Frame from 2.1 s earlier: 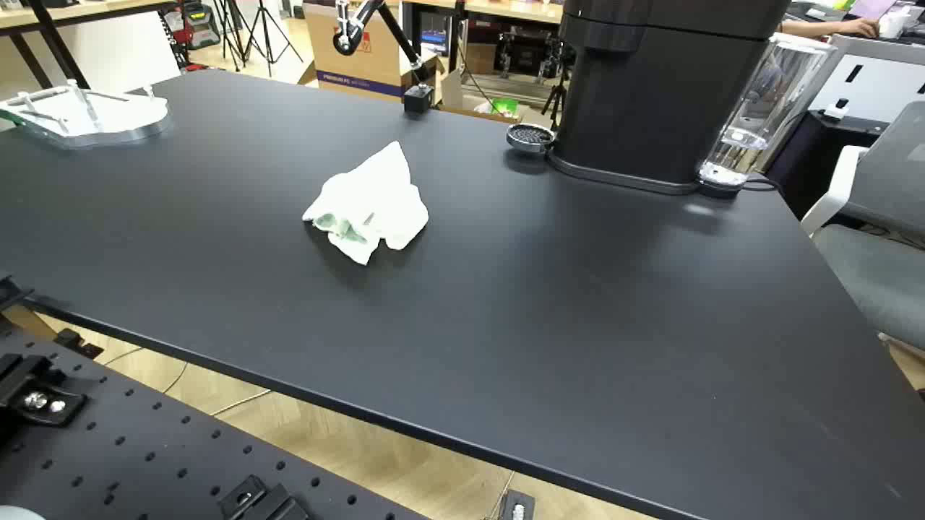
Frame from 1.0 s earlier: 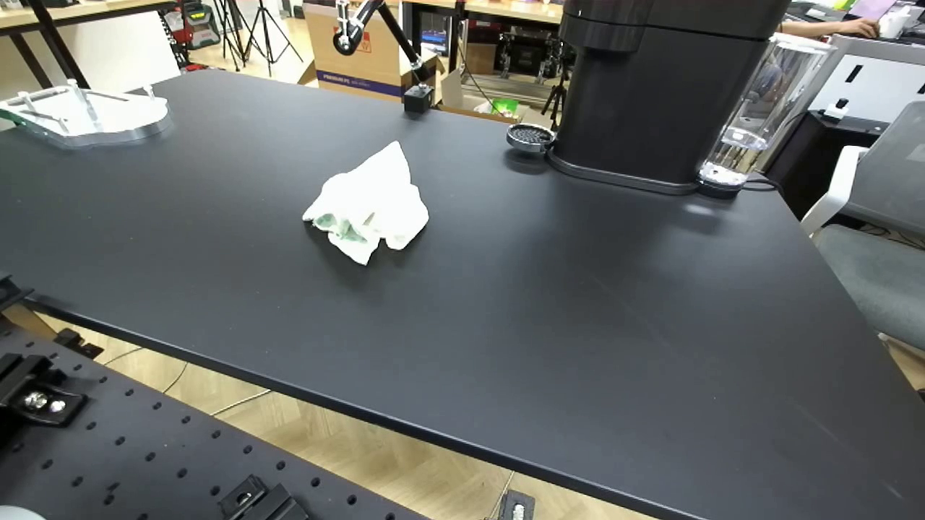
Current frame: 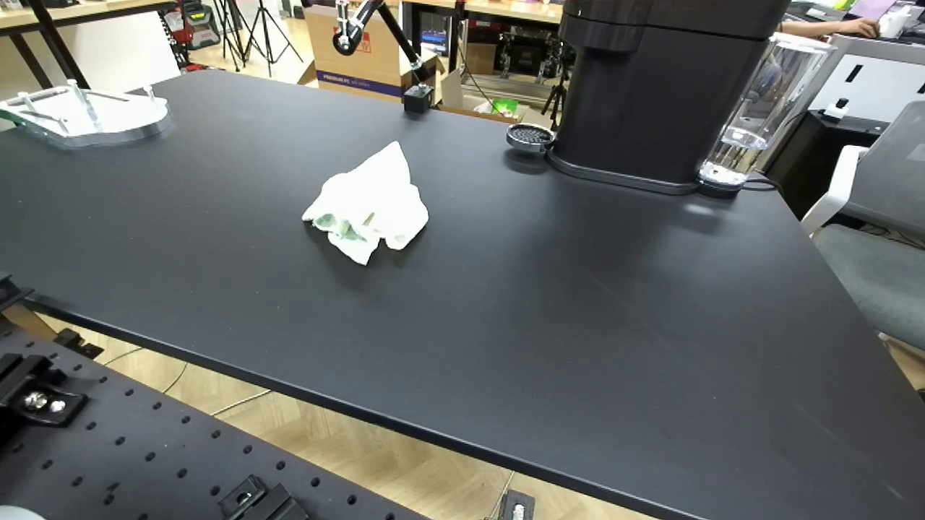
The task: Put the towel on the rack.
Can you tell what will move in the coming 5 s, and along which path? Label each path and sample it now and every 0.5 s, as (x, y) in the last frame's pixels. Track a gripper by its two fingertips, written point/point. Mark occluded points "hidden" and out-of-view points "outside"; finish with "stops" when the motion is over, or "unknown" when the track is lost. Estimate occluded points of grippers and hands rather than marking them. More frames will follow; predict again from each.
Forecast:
white towel with green pattern: (369, 205) (369, 205) (369, 205) (369, 205) (369, 205) (369, 205) (371, 192) (376, 134) (377, 64) (365, 8) (358, 6)
black two-finger gripper: outside (319, 81)/(410, 65) (343, 129)/(418, 114) (350, 146)/(414, 136) (354, 159)/(407, 154) (368, 159)/(395, 161) (381, 136)/(388, 138) (384, 59)/(392, 61) outside outside outside

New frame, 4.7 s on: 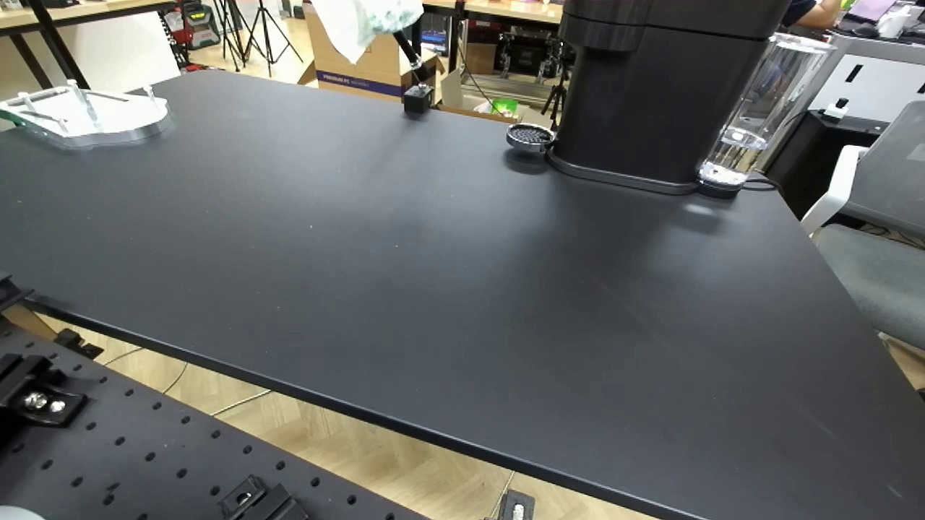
white towel with green pattern: (361, 1) (356, 8) (350, 14) (348, 9) (351, 9) (357, 31) (366, 61) (373, 69) (364, 49) (360, 43) (359, 52)

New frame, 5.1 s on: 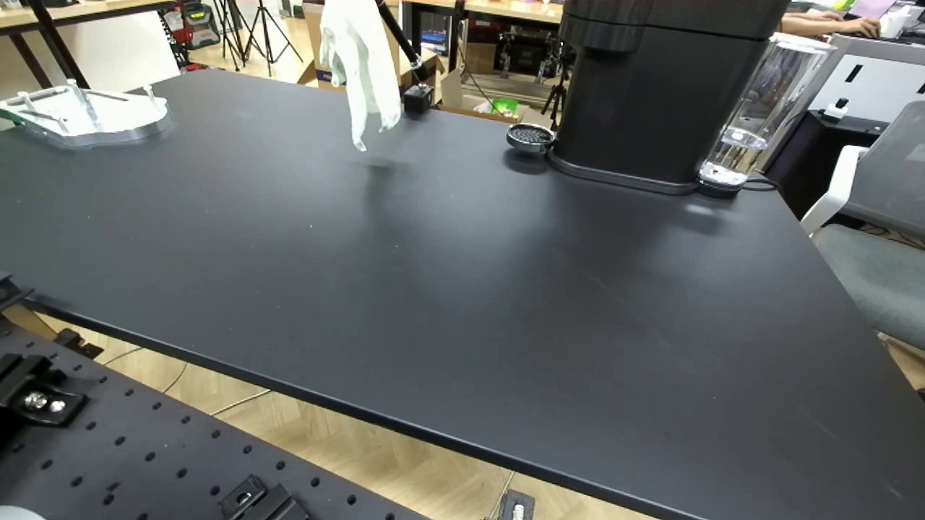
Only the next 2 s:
white towel with green pattern: (361, 53) (361, 62) (358, 70) stops

